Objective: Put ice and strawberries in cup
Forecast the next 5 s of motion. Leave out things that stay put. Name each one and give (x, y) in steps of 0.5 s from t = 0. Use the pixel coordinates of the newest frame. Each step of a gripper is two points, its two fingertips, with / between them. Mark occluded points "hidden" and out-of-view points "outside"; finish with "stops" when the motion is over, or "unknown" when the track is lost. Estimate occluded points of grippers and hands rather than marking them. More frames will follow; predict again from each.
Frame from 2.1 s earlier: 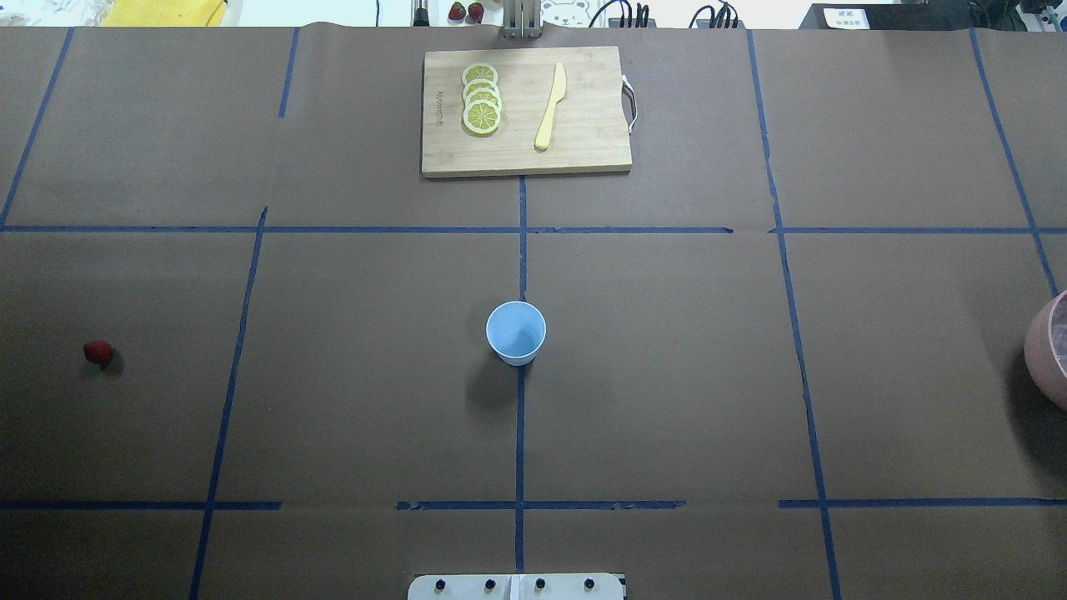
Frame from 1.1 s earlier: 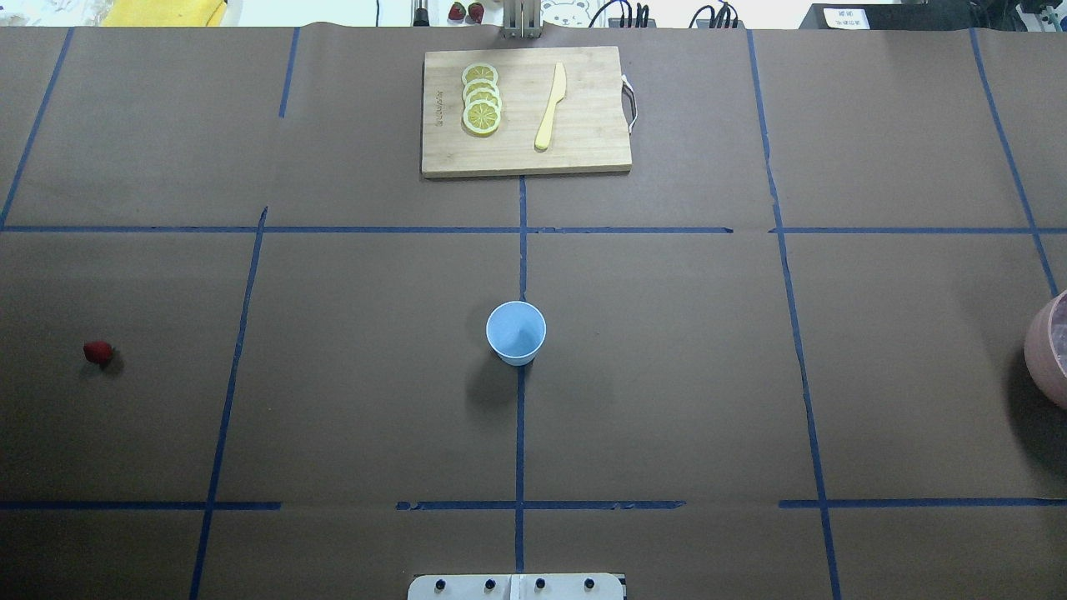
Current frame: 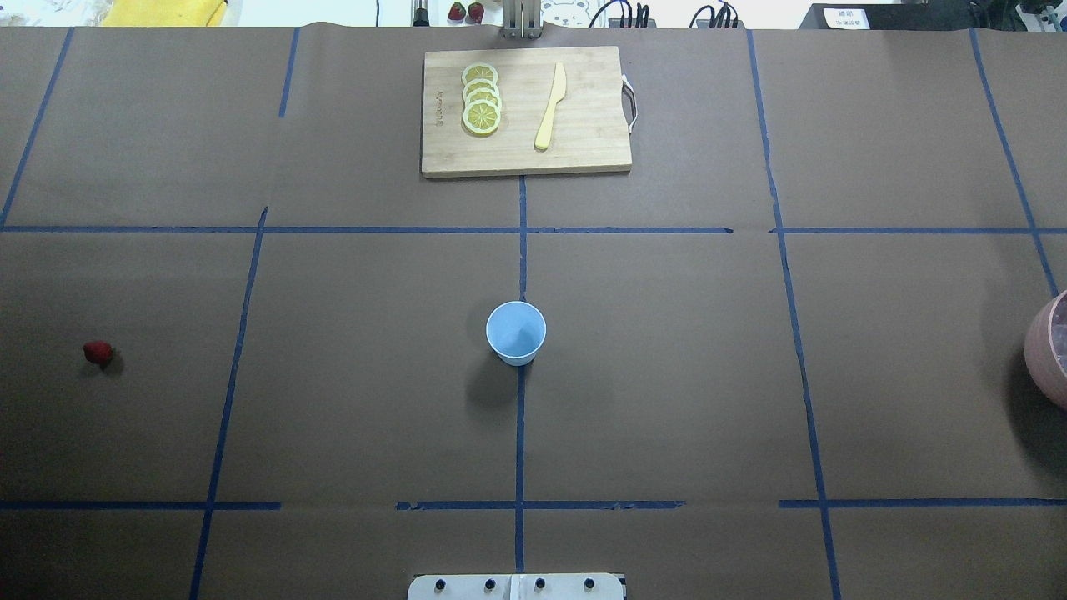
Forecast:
clear ice cube: hidden hidden hidden hidden hidden hidden hidden (894, 238) (725, 258) hidden hidden
right gripper: outside outside outside outside outside outside outside (887, 231)/(900, 231) (712, 257)/(728, 255) (618, 285)/(635, 284) (525, 314)/(542, 314)

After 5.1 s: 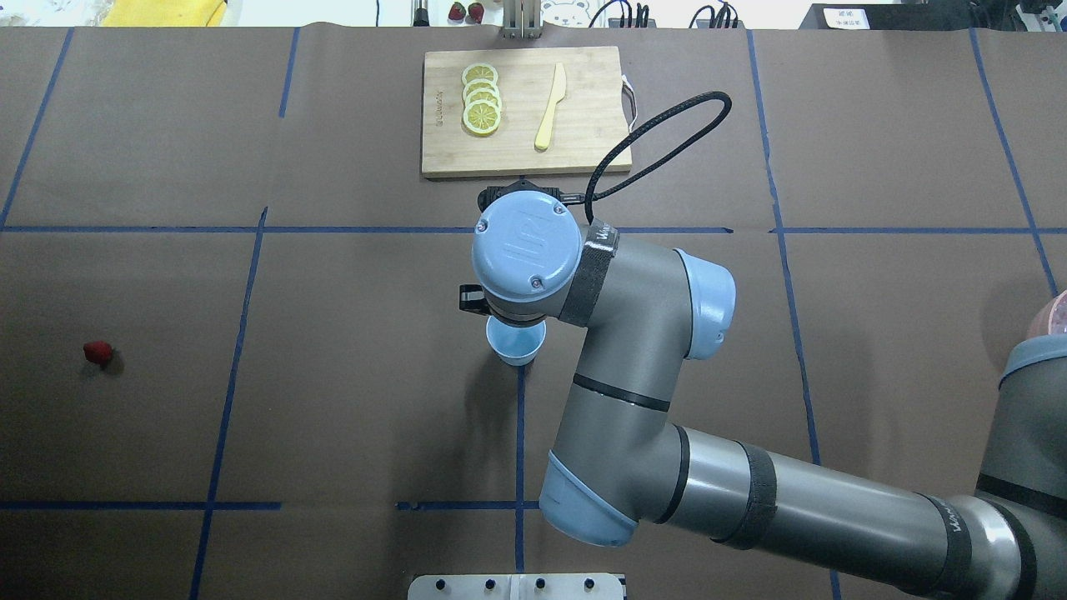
right gripper: (505, 320)/(522, 320) (502, 321)/(526, 321) (499, 321)/(529, 321) (560, 293)/(596, 293) (754, 265)/(780, 256) outside outside outside outside outside outside

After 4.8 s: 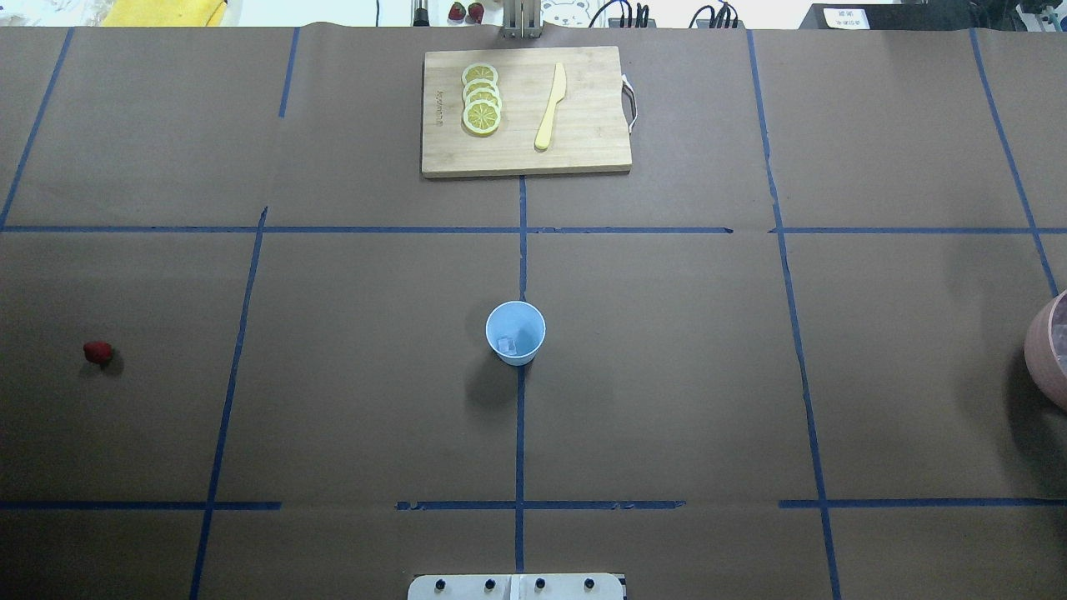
clear ice cube: hidden hidden hidden hidden hidden (1034, 268) (859, 270) hidden hidden hidden hidden
right gripper: outside outside outside outside outside (1024, 267)/(1042, 265) (849, 269)/(870, 269) (730, 285)/(751, 285) (635, 305)/(654, 305) (540, 325)/(558, 325) (505, 332)/(524, 332)

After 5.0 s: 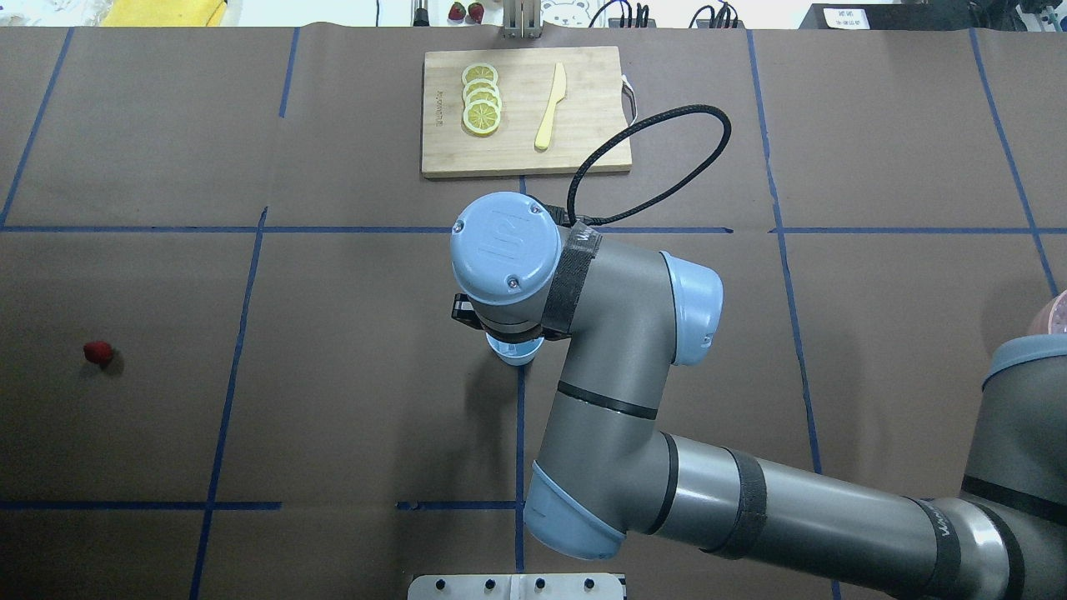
right gripper: (505, 332)/(523, 332) (502, 327)/(534, 327) (524, 306)/(561, 306) (684, 280)/(715, 269) (871, 265)/(892, 253) (979, 267)/(994, 255) outside outside outside outside outside

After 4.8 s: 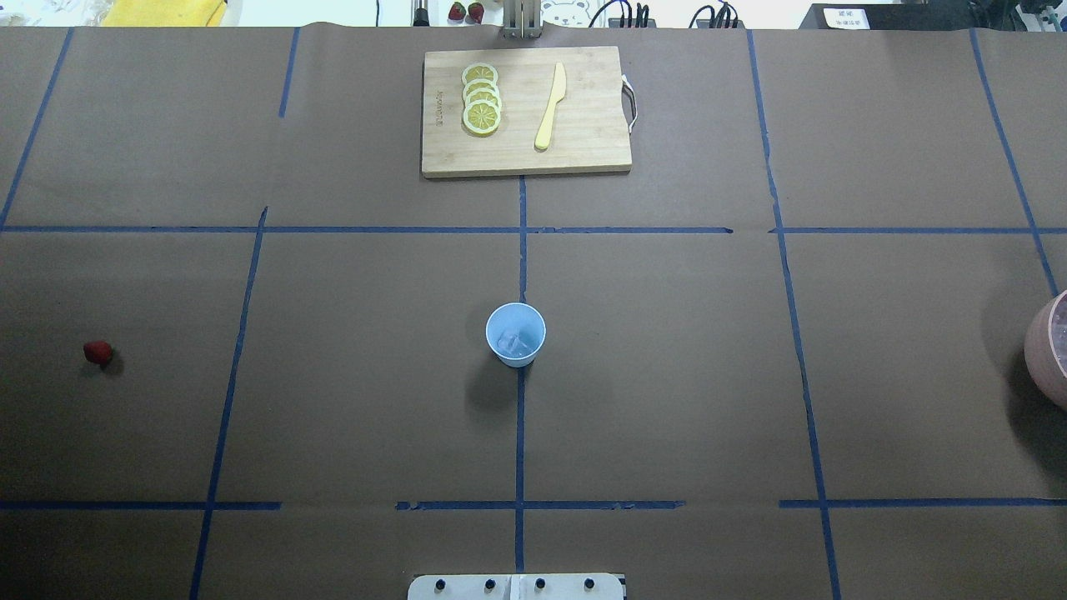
clear ice cube: hidden hidden hidden hidden (1003, 231) (789, 247) (610, 280) hidden hidden (514, 348) (514, 348)
right gripper: outside outside outside outside (999, 240)/(1009, 233) (782, 252)/(800, 251) (600, 282)/(622, 283) (514, 314)/(534, 314) (505, 330)/(524, 330) (499, 331)/(528, 331) (503, 311)/(539, 311)

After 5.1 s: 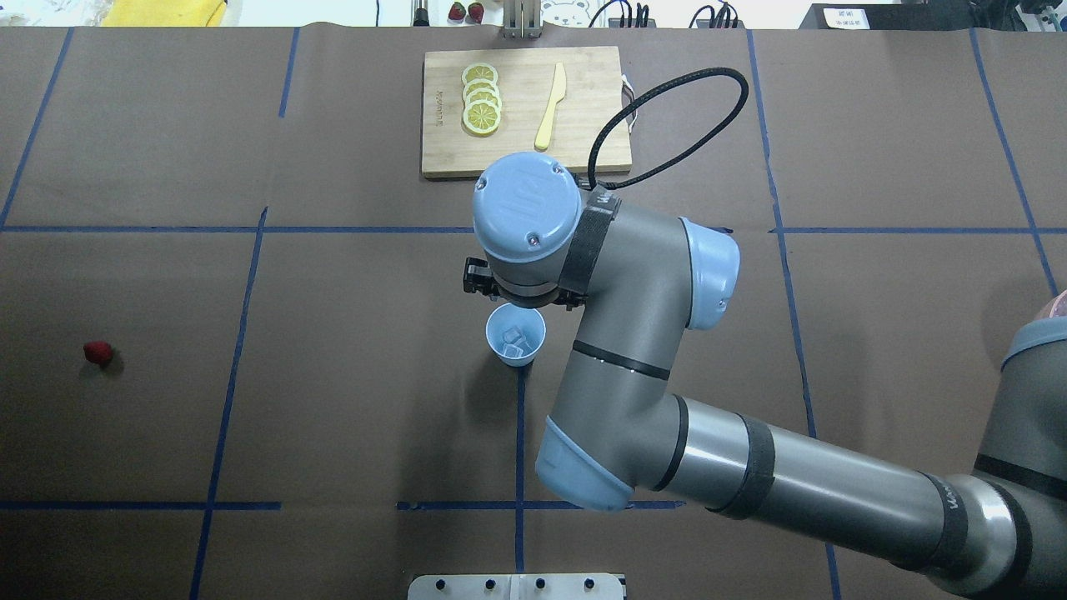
right gripper: (505, 305)/(542, 305) (598, 232)/(671, 232) (796, 189)/(868, 176) outside outside outside outside outside outside outside outside
left gripper: outside outside outside outside outside (18, 265)/(3, 257) (91, 308)/(58, 303) (122, 334)/(84, 331) (120, 343)/(89, 340) (114, 350)/(92, 348) (110, 355)/(93, 353)

